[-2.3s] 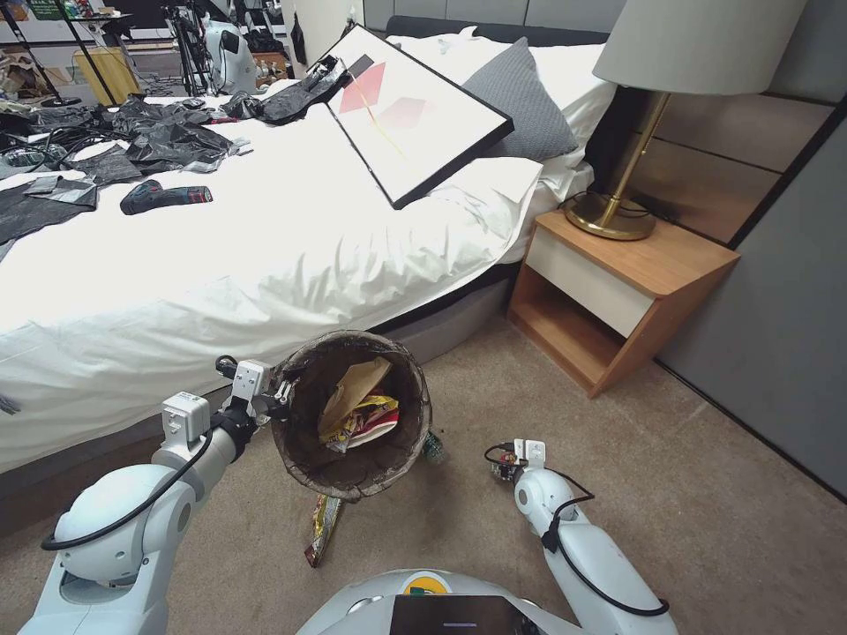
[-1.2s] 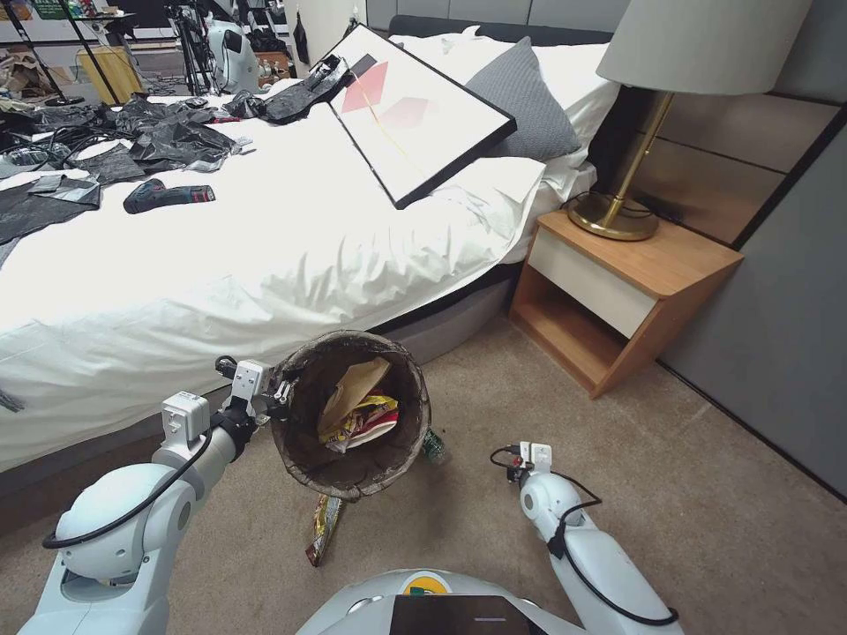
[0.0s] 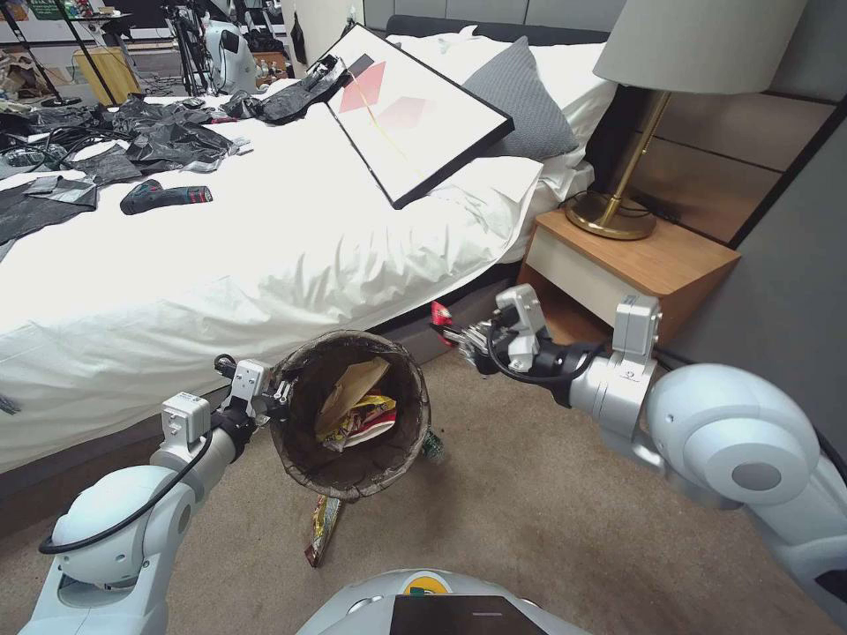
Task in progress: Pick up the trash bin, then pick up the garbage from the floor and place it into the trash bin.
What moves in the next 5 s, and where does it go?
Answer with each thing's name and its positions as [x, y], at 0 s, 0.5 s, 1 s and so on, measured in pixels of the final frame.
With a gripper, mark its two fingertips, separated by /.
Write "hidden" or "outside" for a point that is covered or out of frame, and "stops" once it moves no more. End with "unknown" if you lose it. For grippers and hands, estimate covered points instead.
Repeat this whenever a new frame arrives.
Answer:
small red wrapper: [442, 323] [376, 345] [326, 365] [337, 391] [342, 448] [342, 448] [344, 446] stops
robot's right gripper: [441, 327]/[441, 327] [352, 336]/[352, 336] [327, 379]/[326, 380] [339, 384]/[333, 388] [349, 374]/[321, 395] [360, 343]/[318, 372] [537, 283]/[494, 287] [596, 346]/[550, 338] [607, 349]/[558, 342] [593, 351]/[546, 345] [589, 352]/[542, 346]

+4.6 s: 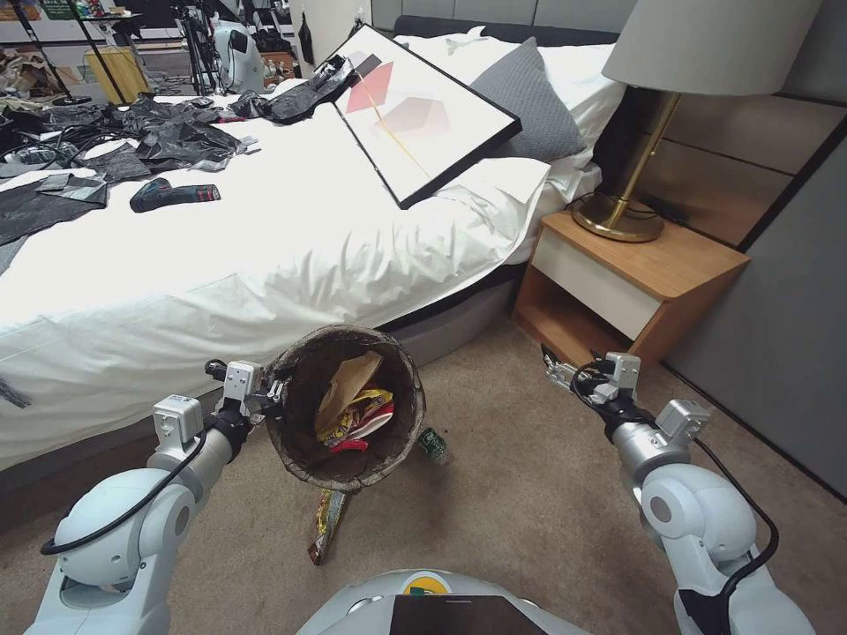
clear plastic bottle with green label: [433, 443] [440, 443] [447, 442] [457, 443] [466, 444] [474, 446] [483, 448] stops
long gold snack wrapper: [327, 524] [334, 519] [343, 515] [351, 511] [360, 505] [369, 501] [378, 496] stops
robot's right gripper: [592, 351]/[545, 345] [587, 352]/[541, 346] [585, 355]/[539, 349] [584, 356]/[538, 350] [581, 358]/[535, 353] [579, 358]/[533, 353] [560, 369]/[514, 366] [518, 392]/[478, 394] [504, 418]/[467, 421] [510, 438]/[473, 441] [500, 449]/[467, 451]

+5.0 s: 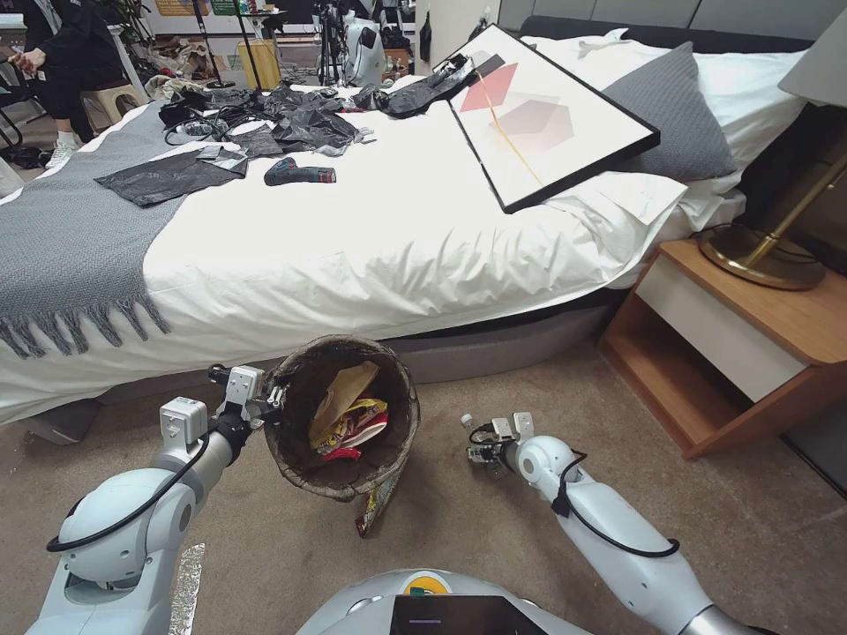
small red wrapper: [343, 454] [341, 452] [341, 451] [339, 451] [338, 452] [336, 452] [334, 451] [332, 451] [331, 450] [326, 446] hidden
clear plastic bottle with green label: [484, 449] [480, 447] [489, 443] [492, 394] [459, 329] [418, 349] [377, 368] [345, 386] [343, 400] [329, 425] [325, 437]
robot's right gripper: [500, 449]/[467, 451] [486, 455]/[473, 456] [495, 454]/[485, 454] [497, 402]/[486, 402] [453, 315]/[441, 319] [357, 309]/[344, 314] [335, 364]/[323, 371] [352, 402]/[341, 407] [354, 403]/[337, 411] [361, 379]/[321, 396] [416, 303]/[374, 318]

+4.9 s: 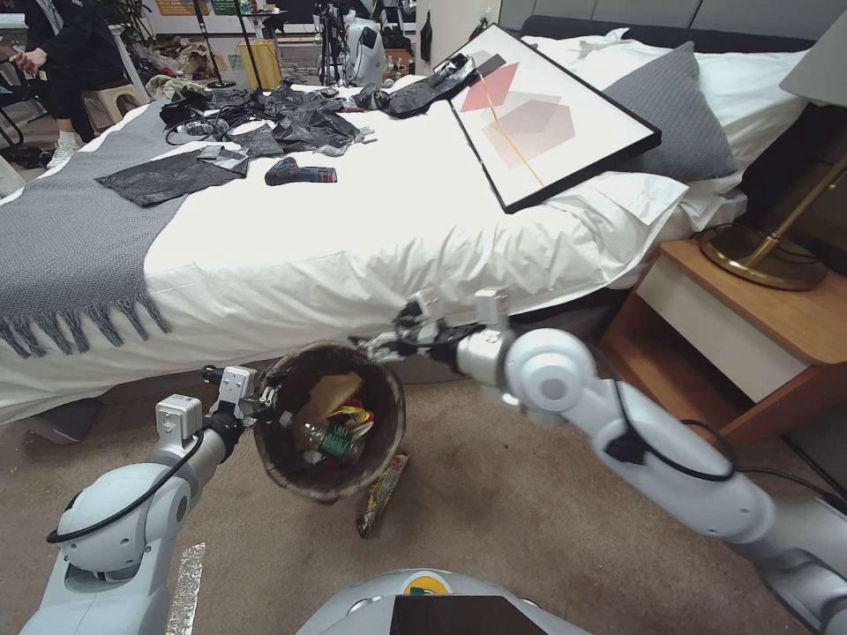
long gold snack wrapper: [380, 495] [380, 495] [380, 495] [380, 495] [393, 493] [414, 489] [443, 490] [466, 493] [474, 495] stops
robot's right gripper: [397, 319]/[355, 334] [531, 271]/[484, 277] [609, 308]/[552, 311] [627, 320]/[565, 321] [624, 318]/[564, 319] [620, 319]/[560, 320] [618, 321]/[559, 323] [615, 324]/[556, 325] [560, 354]/[513, 350] [507, 406]/[468, 397] [487, 432]/[449, 420]

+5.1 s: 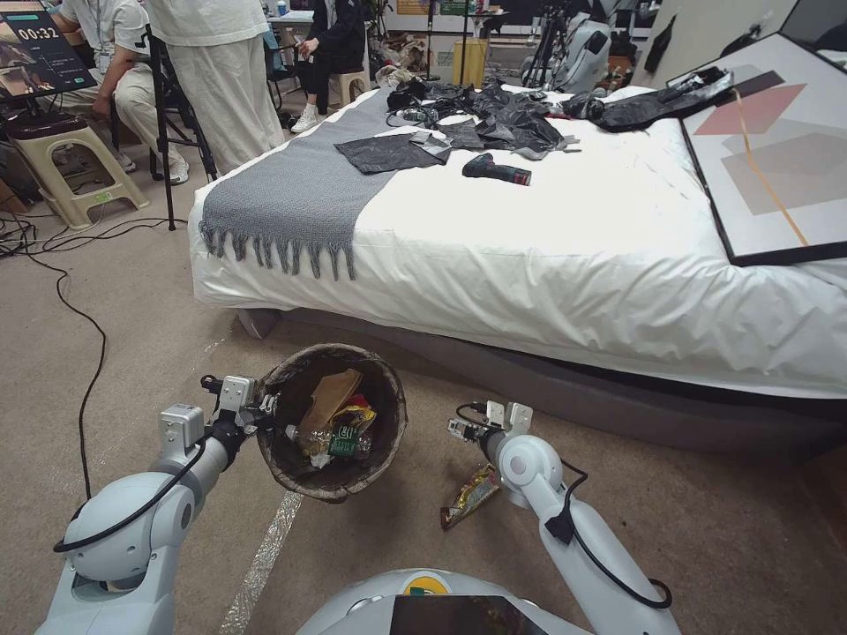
long gold snack wrapper: [474, 495] [474, 495] [474, 496] [473, 498] [473, 499] [479, 505] [480, 513] [489, 506] [495, 473] [499, 390] [436, 342]
robot's right gripper: [486, 436]/[448, 423] [492, 457]/[454, 441] [518, 478]/[478, 459] [513, 491]/[474, 472] [511, 505]/[477, 487] [508, 504]/[476, 488] [497, 499]/[483, 492] [497, 479]/[497, 479] [499, 446]/[499, 446] [504, 360]/[504, 360] [424, 308]/[423, 308]

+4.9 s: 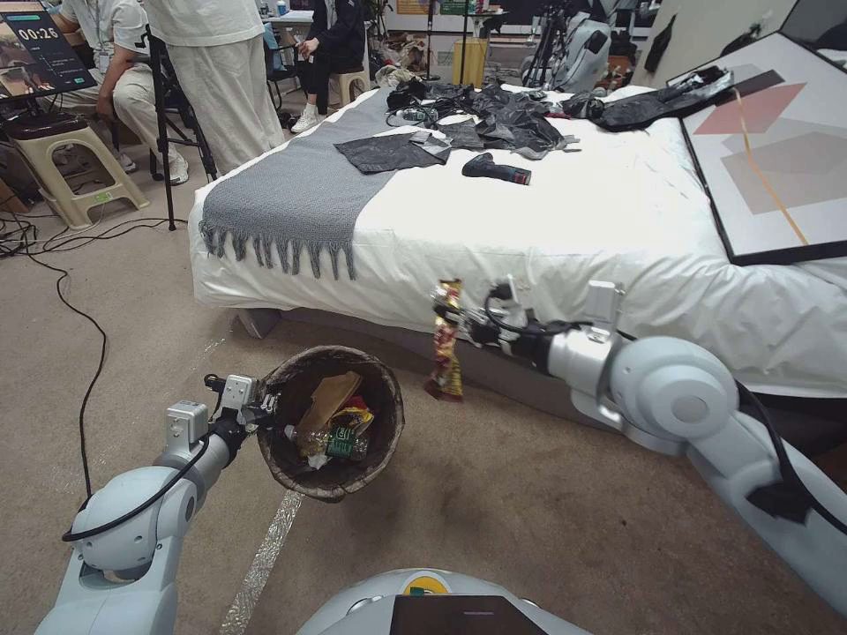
long gold snack wrapper: [447, 340] [364, 357] [346, 378] [328, 399] [314, 414] [305, 415] [310, 414] [316, 411] [313, 418] [309, 420] [306, 416]
robot's right gripper: [433, 309]/[432, 309] [353, 332]/[353, 332] [330, 366]/[330, 366] [315, 381]/[315, 381] [294, 391]/[294, 391] [307, 376]/[289, 384] [332, 365]/[290, 384] [349, 358]/[306, 379] [377, 325]/[333, 343] [386, 323]/[343, 341] [439, 301]/[395, 315]

